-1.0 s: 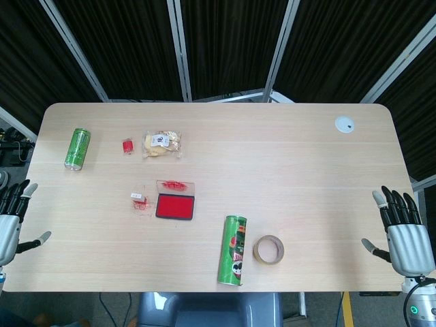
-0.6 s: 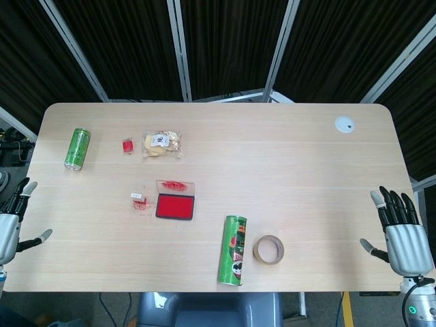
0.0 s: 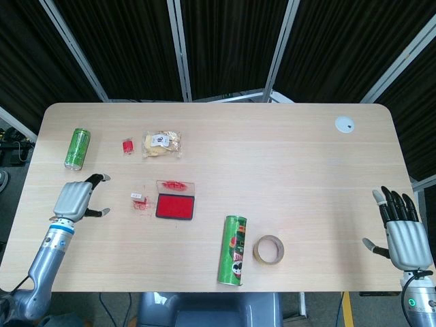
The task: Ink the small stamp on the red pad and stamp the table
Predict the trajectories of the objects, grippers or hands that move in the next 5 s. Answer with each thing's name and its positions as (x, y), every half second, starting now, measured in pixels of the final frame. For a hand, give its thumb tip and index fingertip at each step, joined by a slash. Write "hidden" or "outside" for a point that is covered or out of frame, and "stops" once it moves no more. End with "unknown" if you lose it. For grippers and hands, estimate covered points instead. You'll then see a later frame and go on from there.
small stamp with white label: (138, 198) (138, 198) (138, 198) (139, 198) (140, 197) (146, 196) (169, 201) (171, 204) (171, 206) (171, 206) (163, 200)
left robot hand: (109, 210)/(110, 178) (131, 201)/(131, 184) (140, 200)/(140, 187) (140, 200)/(141, 189) (141, 199)/(140, 191) (146, 197)/(146, 189) (172, 203)/(172, 195) (174, 205)/(175, 198) (173, 207)/(173, 200) (173, 208)/(174, 201) (166, 202)/(166, 195)
right robot hand: (363, 239)/(374, 191) (370, 240)/(383, 191) (371, 240)/(385, 191) (371, 239)/(386, 191) stops

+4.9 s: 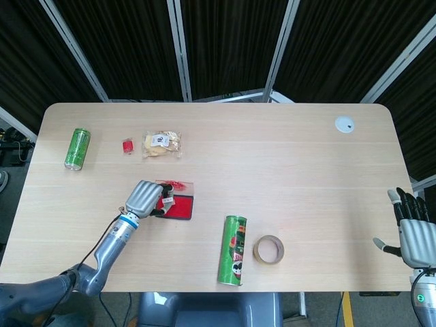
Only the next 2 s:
small stamp with white label: (168, 202) (144, 194) (131, 198) stops
left robot hand: (171, 204)/(171, 196) (144, 196)/(144, 188) (132, 199)/(131, 191) (131, 203)/(133, 188) (128, 200)/(129, 175)

